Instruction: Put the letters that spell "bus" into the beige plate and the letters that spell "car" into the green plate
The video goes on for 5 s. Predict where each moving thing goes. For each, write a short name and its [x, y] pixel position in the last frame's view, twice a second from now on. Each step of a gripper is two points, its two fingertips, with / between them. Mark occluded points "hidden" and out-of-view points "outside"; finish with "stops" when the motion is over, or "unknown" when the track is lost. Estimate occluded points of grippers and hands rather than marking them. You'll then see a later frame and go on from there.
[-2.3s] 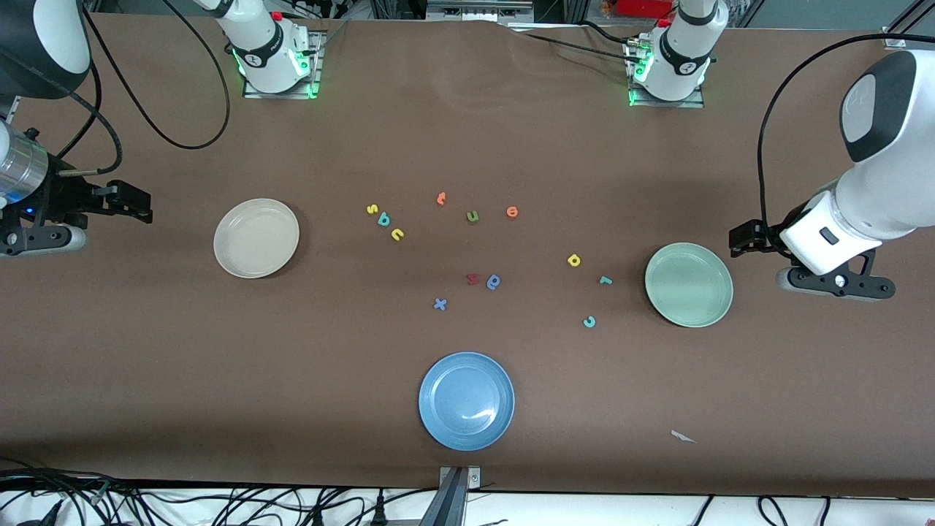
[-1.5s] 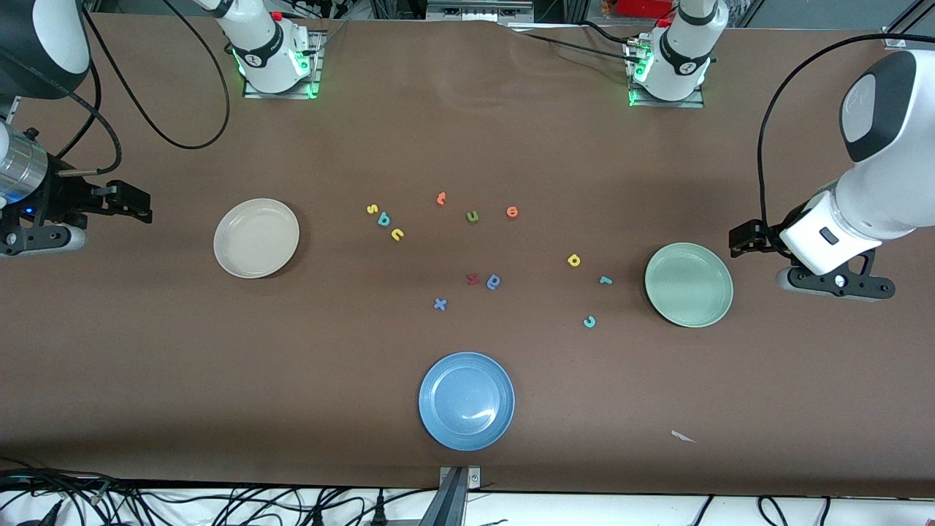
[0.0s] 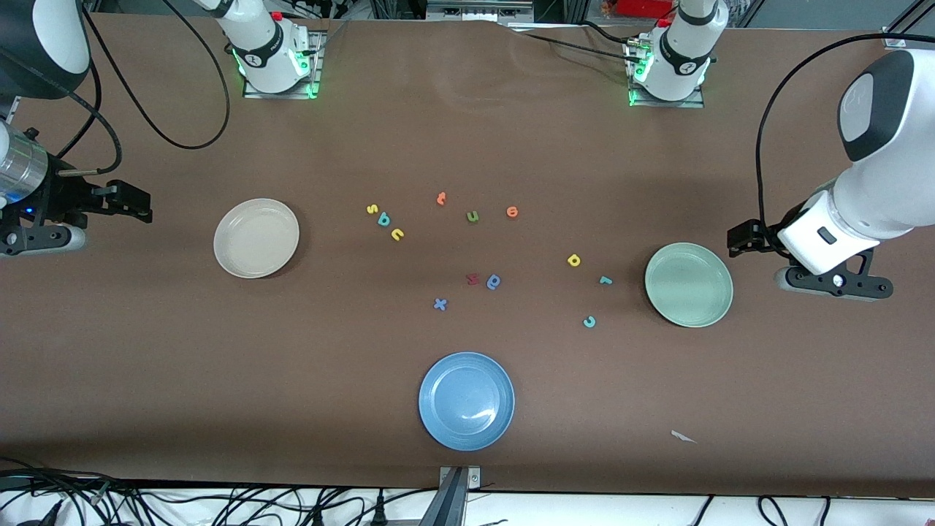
robot's left gripper: [732, 251]/[787, 258] [731, 252]/[786, 259] [731, 252]/[785, 259] [731, 252]/[785, 259] [729, 253]/[783, 260] [729, 253]/[783, 261] [729, 253]/[783, 261] [703, 259]/[753, 262] [650, 277]/[694, 273] [599, 274]/[640, 268] [572, 275]/[608, 266]

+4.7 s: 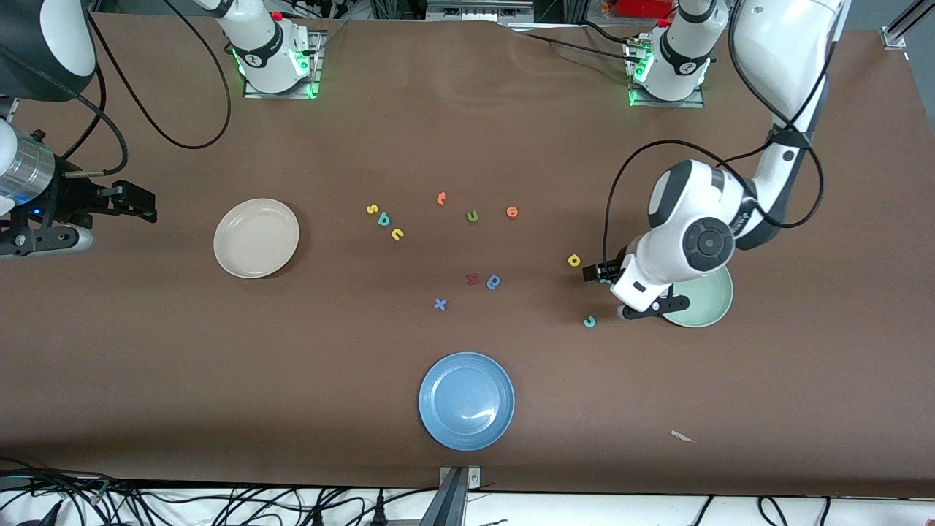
robot's left gripper: [589, 275]/[629, 268] [565, 272]/[599, 264] [562, 267]/[592, 259] [559, 263]/[583, 256] [562, 261]/[575, 257] [566, 266]/[577, 263] [620, 262]/[633, 260] [665, 267]/[677, 266] [656, 268]/[681, 266] [628, 283]/[666, 276] [595, 282]/[626, 275]
robot's right gripper: [95, 223]/[153, 218] [96, 222]/[153, 217] [124, 210]/[176, 203] [133, 211]/[184, 203] [203, 234]/[250, 224] [269, 241]/[313, 231] [314, 237]/[354, 227] [331, 227]/[369, 218] [340, 222]/[377, 214] [347, 216]/[382, 207] [351, 211]/[385, 202]

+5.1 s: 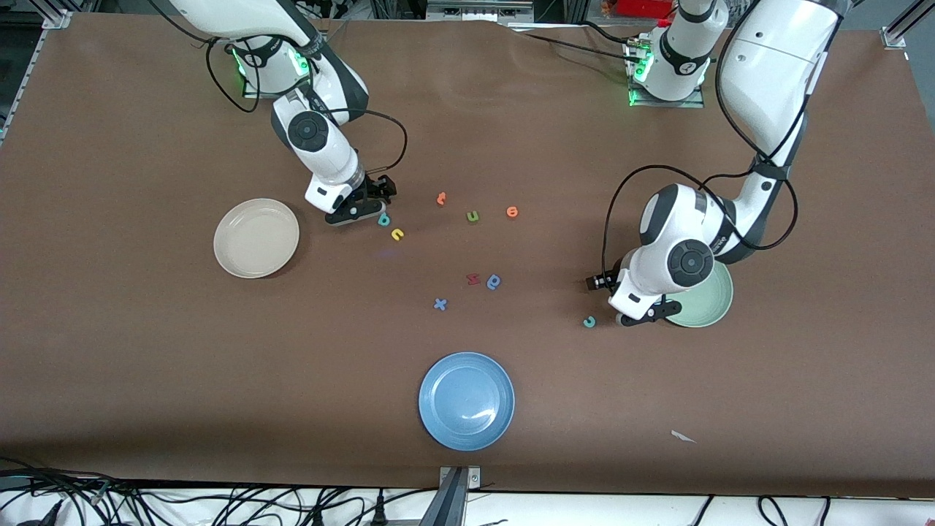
robot's left gripper: [593, 282]/[622, 274] [591, 278]/[616, 271] [594, 277]/[611, 273] [594, 278]/[611, 273] [593, 281]/[610, 277] [595, 282]/[609, 278] [597, 281]/[608, 278] [606, 293]/[617, 290] [657, 277]/[668, 275] [657, 273]/[672, 271] [643, 294]/[681, 286]
robot's right gripper: [353, 210]/[387, 201] [357, 209]/[388, 200] [359, 208]/[385, 201] [359, 209]/[383, 202] [366, 208]/[389, 201] [364, 212]/[387, 204] [361, 212]/[383, 204] [364, 211]/[382, 205] [367, 211]/[378, 207] [367, 211]/[377, 207] [328, 216]/[339, 212]

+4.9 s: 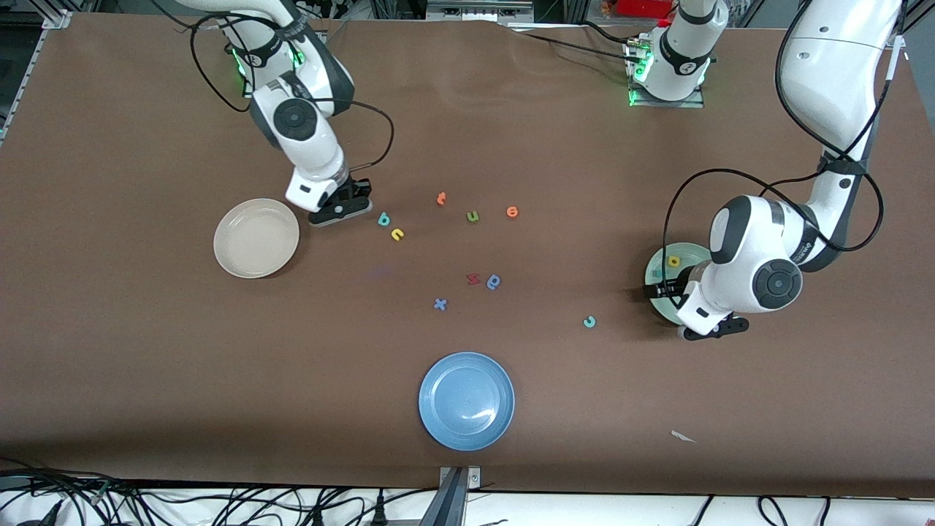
robot's left gripper: [648, 289]/[683, 283] [607, 322]/[642, 307] [581, 335]/[610, 314] [569, 337]/[596, 315] [574, 334]/[598, 316] [579, 331]/[593, 320] [581, 329]/[591, 321] [583, 327]/[591, 320] [614, 301]/[624, 295] [665, 278]/[676, 274] [682, 282]/[693, 279]
robot's right gripper: [343, 214]/[354, 210] [270, 227]/[280, 222] [231, 232]/[250, 222] [261, 231]/[289, 221] [338, 226]/[367, 219] [370, 222]/[397, 217] [371, 221]/[399, 216] [371, 218]/[397, 214] [374, 219]/[394, 215] stops

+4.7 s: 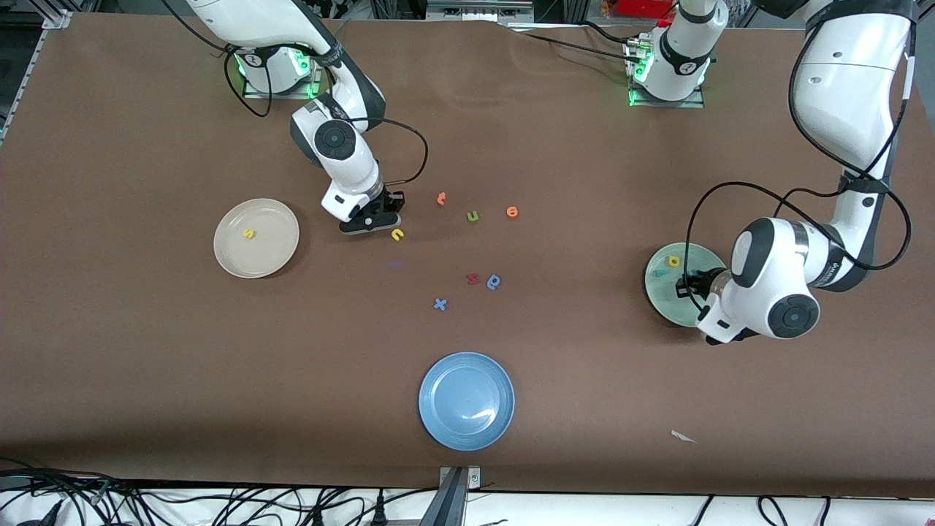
robot's left gripper: [683, 277]/[695, 274] [678, 281]/[691, 278] [685, 294]/[726, 288] [702, 285]/[751, 281] [727, 264]/[780, 267] [739, 254]/[793, 259] [738, 246]/[795, 253] [730, 236]/[786, 244] [727, 224]/[786, 231] [736, 222]/[793, 230] [734, 221]/[792, 229]
robot's right gripper: [377, 219]/[390, 217] [379, 219]/[389, 217] [344, 221]/[354, 219] [267, 231]/[277, 227] [243, 235]/[269, 224] [281, 238]/[308, 228] [365, 230]/[392, 224] [387, 234]/[413, 225] stops

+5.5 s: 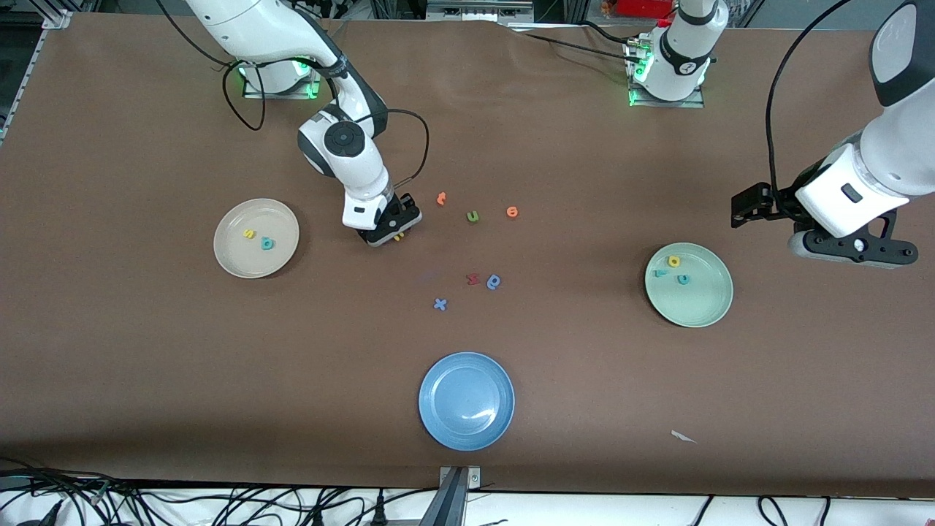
yellow letter u: [397, 234] [397, 234] [397, 234] [397, 234] [396, 237] [390, 238] hidden hidden hidden [260, 266] [260, 266]
robot's right gripper: [383, 241]/[406, 227] [385, 241]/[405, 229] [388, 240]/[403, 231] [390, 240]/[402, 232] [391, 239]/[400, 234] [376, 244]/[385, 239] [326, 241]/[336, 236] [258, 241]/[268, 235] [242, 242]/[274, 226] [205, 251]/[247, 238] [162, 235]/[212, 225]

